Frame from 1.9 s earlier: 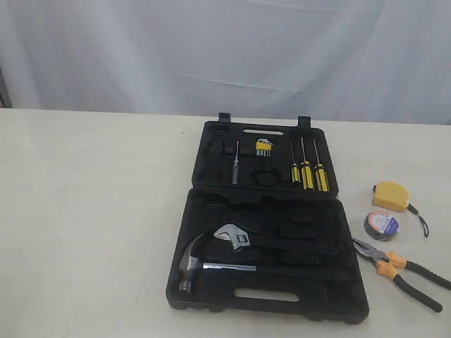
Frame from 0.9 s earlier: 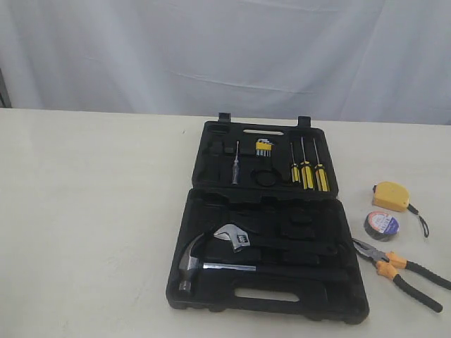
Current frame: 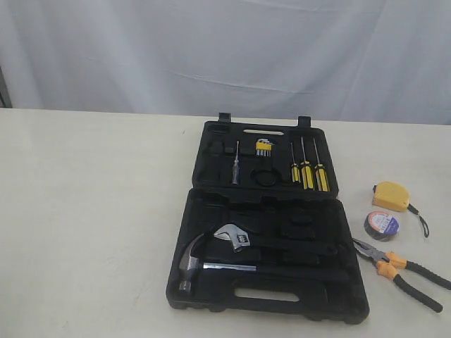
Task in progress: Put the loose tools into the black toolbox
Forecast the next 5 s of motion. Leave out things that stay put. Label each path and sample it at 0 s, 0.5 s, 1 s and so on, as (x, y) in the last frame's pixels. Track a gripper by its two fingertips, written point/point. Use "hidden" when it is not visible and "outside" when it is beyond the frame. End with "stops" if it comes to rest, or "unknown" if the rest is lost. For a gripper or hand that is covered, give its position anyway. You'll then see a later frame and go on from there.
orange and black pliers: (400, 271) (400, 271) (400, 271) (400, 271) (401, 273) (398, 277) (395, 270) (424, 297) stops
robot's right gripper: outside outside (408, 214)/(409, 213) (374, 261)/(404, 245) (380, 283)/(407, 264) (378, 286)/(400, 269) (375, 279)/(398, 261) (384, 202)/(385, 202) (393, 249)/(401, 242) (398, 295)/(424, 270) (403, 310)/(438, 281)

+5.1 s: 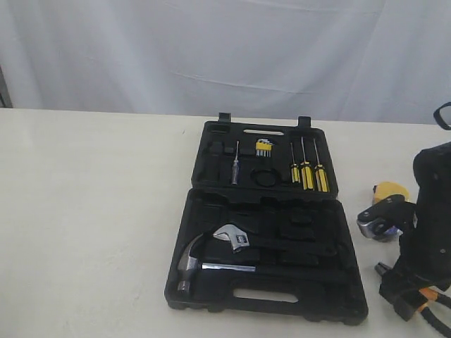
orange and black pliers: (424, 297) (417, 283) (406, 283) (407, 288) (386, 267) (334, 201) (317, 189) (318, 215) (309, 205) (303, 213) (302, 215)
robot's right gripper: (405, 316)/(439, 288) (402, 292)/(426, 276) (388, 246)/(399, 238) (368, 280)/(383, 269) (370, 247)/(385, 237) (324, 167)/(339, 156) (309, 162)/(320, 148) (286, 205)/(293, 192) (278, 183)/(285, 170) (273, 199)/(278, 185) (268, 197)/(273, 183)

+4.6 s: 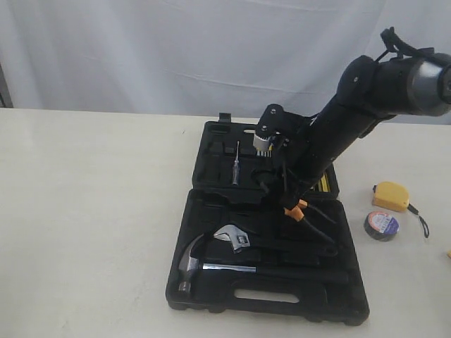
orange and black pliers: (302, 215) (302, 215) (300, 215) (294, 217) stops
roll of electrical tape: (381, 225) (381, 225) (381, 225) (381, 225) (381, 225) (381, 225) (381, 225) (378, 202) (375, 178) (293, 148) (271, 174)
robot's right gripper: (271, 201)/(276, 187) (268, 198)/(272, 183) (266, 208)/(269, 194) (261, 213)/(270, 190) (290, 196)/(300, 180) (375, 187)/(413, 181) (365, 219)/(403, 220) (364, 224)/(396, 224) (354, 177)/(386, 176) (264, 147)/(292, 140) (254, 179)/(280, 172)

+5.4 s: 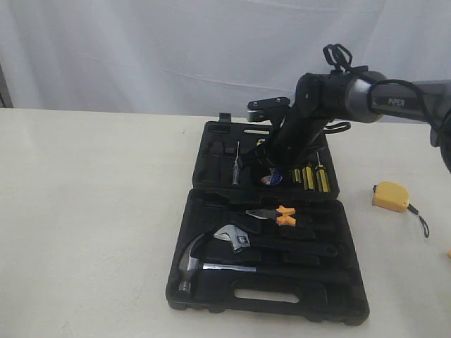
robot's right gripper: (254, 179)/(279, 172) (261, 160)/(266, 160) (267, 178)/(267, 178) (266, 168)/(267, 168) (274, 138)/(274, 138) (264, 174)/(264, 174) (265, 159)/(265, 159) (402, 150)/(405, 150) (372, 170)/(408, 172) (358, 186)/(391, 181) (365, 197)/(398, 191)

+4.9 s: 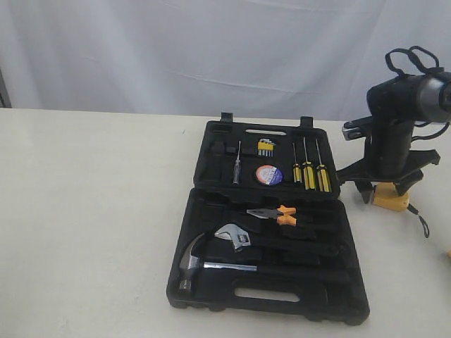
yellow tape measure: (391, 196) (391, 196) (392, 196) (393, 196) (391, 195) (382, 195) (378, 198) (361, 174) (268, 163) (207, 199) (208, 203)
robot's right gripper: (365, 198)/(398, 191) (368, 199)/(400, 193) (370, 198)/(403, 190) (366, 197)/(411, 185) (367, 204)/(416, 201) (359, 200)/(393, 201) (359, 202)/(393, 203) (343, 172)/(378, 171) (244, 154)/(281, 153) (188, 204)/(225, 202) (188, 201)/(225, 201)

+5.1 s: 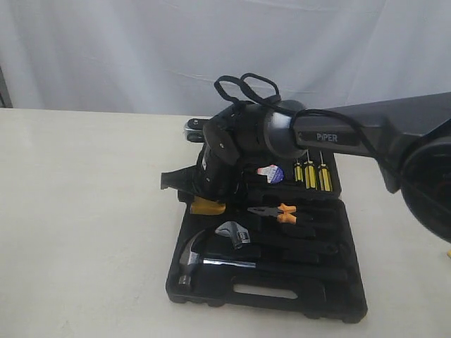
orange and black pliers: (292, 215) (294, 215) (304, 214) (306, 214) stops
roll of electrical tape: (270, 174) (271, 173) (278, 173) (278, 173) stops
yellow tape measure: (209, 202) (211, 201) (221, 205) (227, 204) stops
black toolbox: (268, 223) (270, 222) (282, 223) (285, 223) stops
robot's right gripper: (192, 201)/(228, 201) (194, 201)/(230, 200) (202, 208)/(246, 201) (224, 192)/(239, 189) (221, 191)/(223, 191) (204, 204)/(205, 204) (184, 200)/(214, 194) (216, 178)/(216, 178) (228, 189)/(228, 188) (375, 91)/(376, 91) outside

